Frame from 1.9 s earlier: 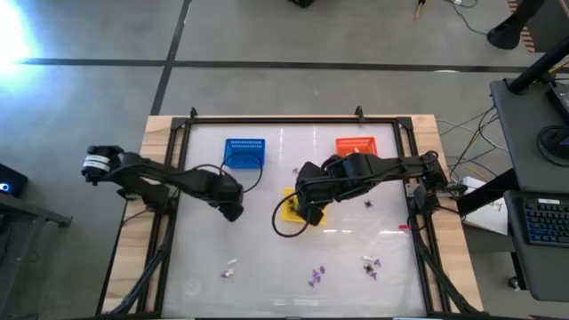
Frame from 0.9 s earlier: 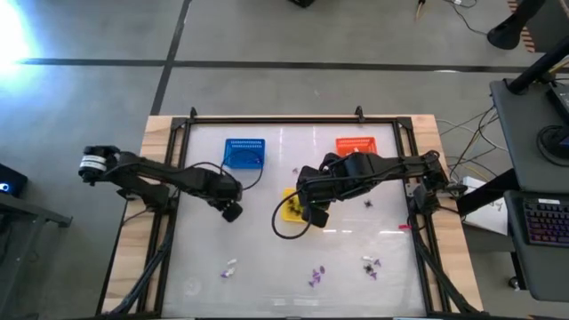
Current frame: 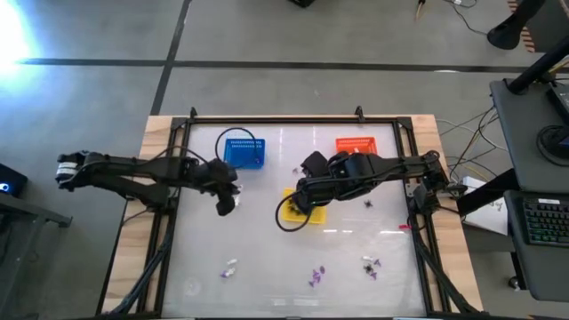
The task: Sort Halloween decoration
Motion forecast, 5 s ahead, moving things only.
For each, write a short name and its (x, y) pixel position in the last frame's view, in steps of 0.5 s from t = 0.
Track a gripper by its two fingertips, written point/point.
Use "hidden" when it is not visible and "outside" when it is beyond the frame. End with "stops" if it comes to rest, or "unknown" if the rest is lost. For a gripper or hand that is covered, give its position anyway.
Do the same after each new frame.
small white ghost decoration: (239, 188) (254, 177) (271, 157) (287, 139) (295, 128) stops
robot's left gripper: (238, 190)/(238, 190) (254, 181)/(254, 181) (270, 160)/(270, 160) (288, 141)/(288, 141) (295, 131)/(295, 131) (296, 129)/(296, 129) (295, 128)/(295, 128) (295, 126)/(295, 126) (295, 126)/(295, 126) (293, 125)/(294, 128) (290, 125)/(291, 131)
robot's right gripper: (309, 181)/(315, 176) (310, 179)/(317, 174) (319, 152)/(325, 147) (341, 139)/(347, 134) (324, 130)/(328, 128) (313, 121)/(317, 121) (299, 121)/(303, 121) (295, 124)/(299, 124) (295, 123)/(296, 123) (295, 124)/(296, 124) (299, 129)/(299, 129)

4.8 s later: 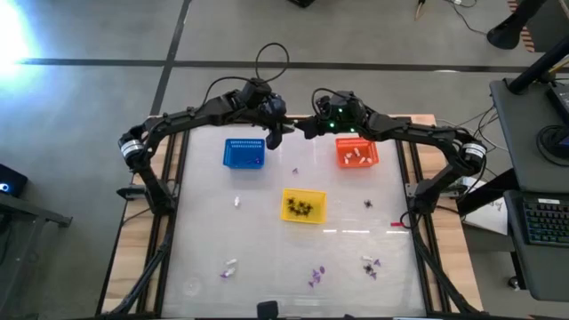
small white ghost decoration: (293, 125) hidden (310, 179) (310, 179) (310, 179) hidden hidden hidden hidden hidden hidden
robot's left gripper: (292, 124)/(293, 130) (281, 125)/(282, 132) (273, 128)/(273, 134) (272, 129)/(273, 135) (270, 130)/(271, 137) stops
robot's right gripper: (295, 124)/(296, 124) (320, 140)/(321, 140) (352, 150)/(353, 150) (338, 154)/(339, 153) (325, 167)/(328, 163) (311, 176)/(313, 171) (311, 180)/(313, 176) (313, 176)/(313, 176) (320, 165)/(320, 164) (345, 148)/(345, 147) (359, 155)/(359, 155)

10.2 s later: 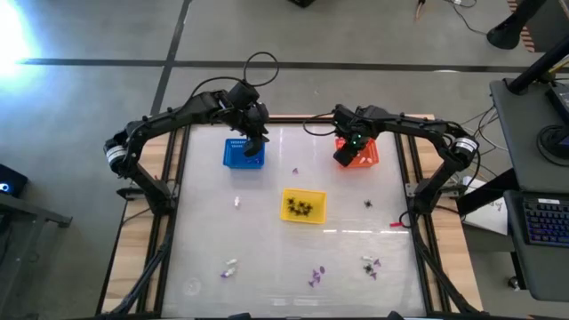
robot's left gripper: (267, 134)/(268, 140) (269, 132)/(270, 138) (269, 132)/(270, 138) (263, 123)/(265, 129) (256, 119)/(258, 126) (245, 145)/(245, 152) (239, 163)/(238, 171) (230, 169)/(229, 178) (225, 167)/(223, 176) stops
robot's right gripper: (349, 153)/(352, 150) (348, 152)/(351, 149) (344, 149)/(346, 146) (344, 150)/(346, 148) (349, 154)/(351, 151) (352, 157)/(358, 152) (362, 179)/(368, 175) (367, 208)/(374, 204) (361, 246)/(369, 243) (361, 267)/(368, 263) (367, 272)/(375, 269)

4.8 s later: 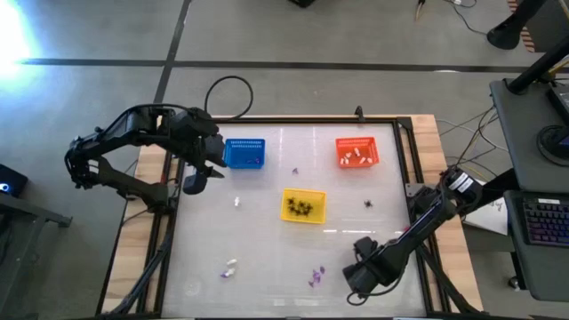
robot's right gripper: (365, 271)/(373, 268) (366, 272)/(373, 269) (368, 270)/(371, 269) (366, 276)/(366, 276) (367, 274)/(367, 273) (364, 276)/(367, 274) (360, 274)/(369, 270) (363, 272)/(371, 269) (368, 271)/(368, 271) (349, 275)/(350, 275) (322, 248)/(323, 248)

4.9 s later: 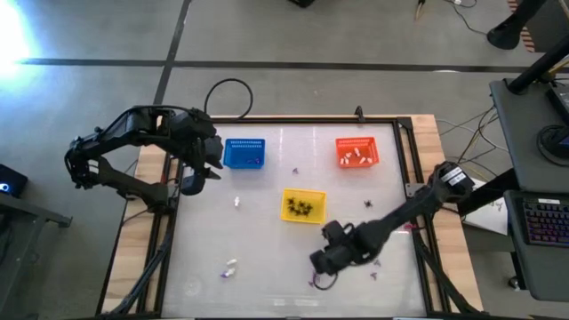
robot's left gripper: (221, 169)/(219, 178) (219, 170)/(217, 178) (217, 171)/(216, 179) (217, 171)/(216, 179) (217, 171)/(215, 179) (230, 170)/(229, 178) (235, 179)/(233, 187) (234, 184)/(232, 192) stops
robot's right gripper: (328, 254)/(329, 254) (311, 218)/(311, 218) (310, 208)/(310, 208) (308, 208)/(308, 207) (313, 204)/(315, 202) (310, 218)/(314, 214) (318, 243)/(322, 239) (325, 258)/(330, 254) (323, 263)/(327, 259) (320, 269)/(325, 265) (320, 272)/(326, 268)

